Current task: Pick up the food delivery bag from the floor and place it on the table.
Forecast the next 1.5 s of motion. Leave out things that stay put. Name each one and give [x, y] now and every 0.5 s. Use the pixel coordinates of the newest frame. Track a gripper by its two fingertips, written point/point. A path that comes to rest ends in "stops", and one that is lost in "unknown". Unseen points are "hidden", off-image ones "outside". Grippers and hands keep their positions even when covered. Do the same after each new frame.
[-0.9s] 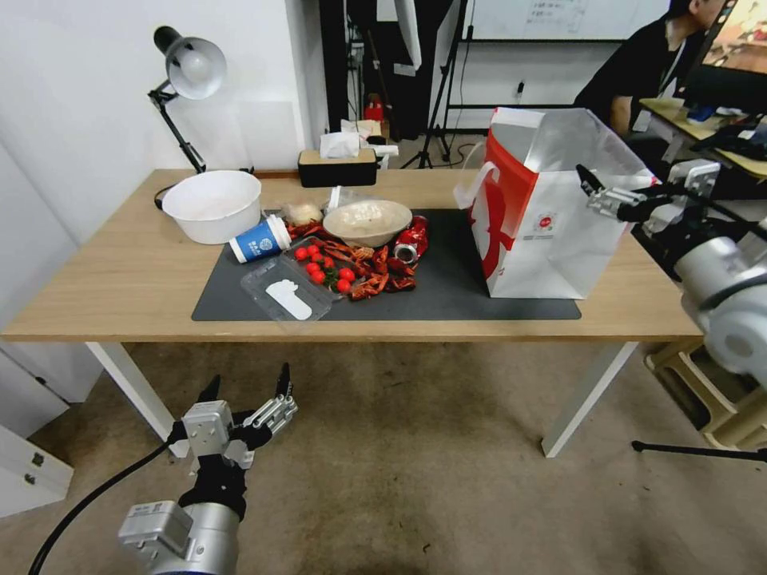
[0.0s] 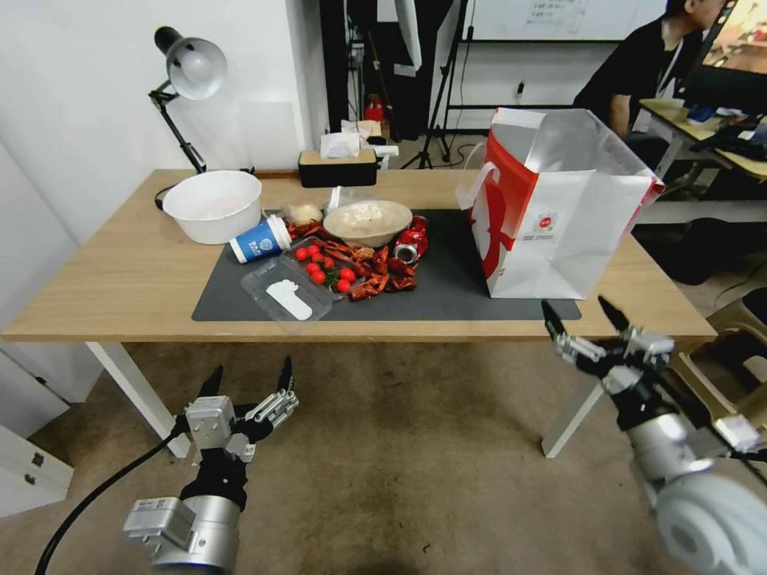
robot's right gripper: [600, 298]/[546, 303] [596, 346]/[545, 346] stops

